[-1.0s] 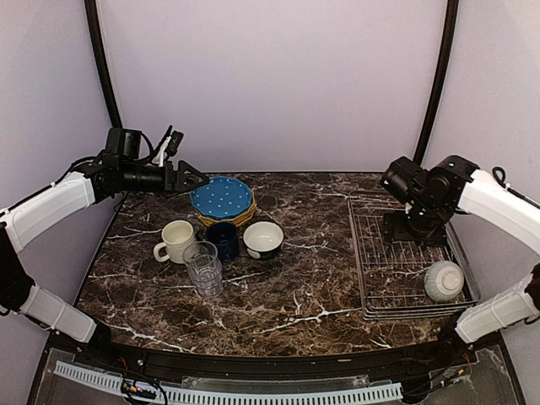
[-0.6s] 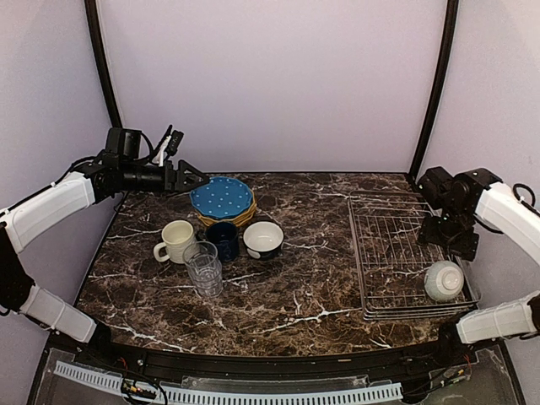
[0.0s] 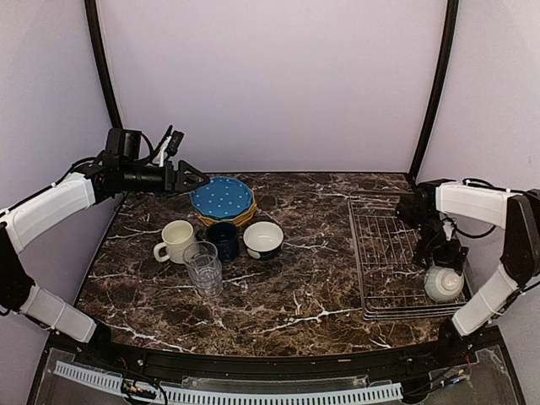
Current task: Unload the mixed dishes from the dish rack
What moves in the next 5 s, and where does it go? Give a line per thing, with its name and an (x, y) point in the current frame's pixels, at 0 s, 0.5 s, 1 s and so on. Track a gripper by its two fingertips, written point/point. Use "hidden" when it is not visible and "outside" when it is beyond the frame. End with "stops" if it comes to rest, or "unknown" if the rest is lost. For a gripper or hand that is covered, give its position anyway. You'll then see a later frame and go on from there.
pale green bowl: (444, 281) (444, 281) (444, 281) (444, 281) (448, 280) (452, 276) (453, 266) (447, 239) (394, 213) (340, 187) (285, 198)
robot's right gripper: (429, 267)/(461, 273) (431, 263)/(461, 272) (429, 255)/(459, 271) (429, 267)/(456, 282) (436, 271)/(459, 284) (442, 268)/(458, 278) (441, 254)/(460, 267) (447, 232)/(466, 248) (429, 215)/(451, 227) (356, 176)/(371, 185) (280, 201)/(295, 206)

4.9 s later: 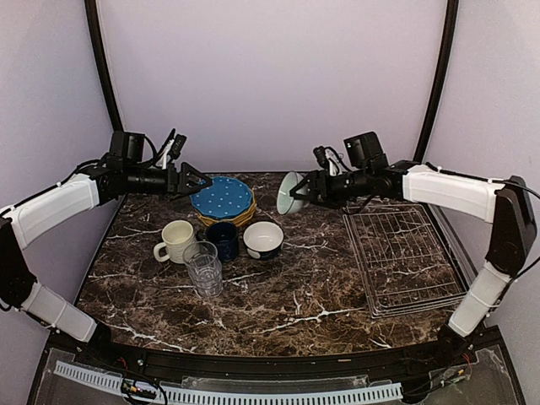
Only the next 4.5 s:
pale green bowl: (292, 193) (267, 212) (263, 223) (266, 230) (267, 234) (266, 235) (262, 236) stops
robot's left gripper: (200, 188)/(211, 182) (200, 189)/(211, 183) (200, 189)/(211, 183) (200, 189)/(211, 183) (200, 189)/(211, 183) (200, 189)/(211, 183) (200, 189)/(211, 183) (200, 189)/(211, 183) (177, 165)/(191, 163) (90, 109)/(109, 103)
robot's right gripper: (292, 194)/(306, 200) (265, 213)/(280, 218) (261, 224)/(276, 228) (262, 229)/(279, 233) (257, 223)/(284, 225) (257, 227)/(282, 222) (271, 230)/(277, 229) (268, 223)/(285, 225) (304, 178)/(338, 176) (388, 125)/(417, 119)

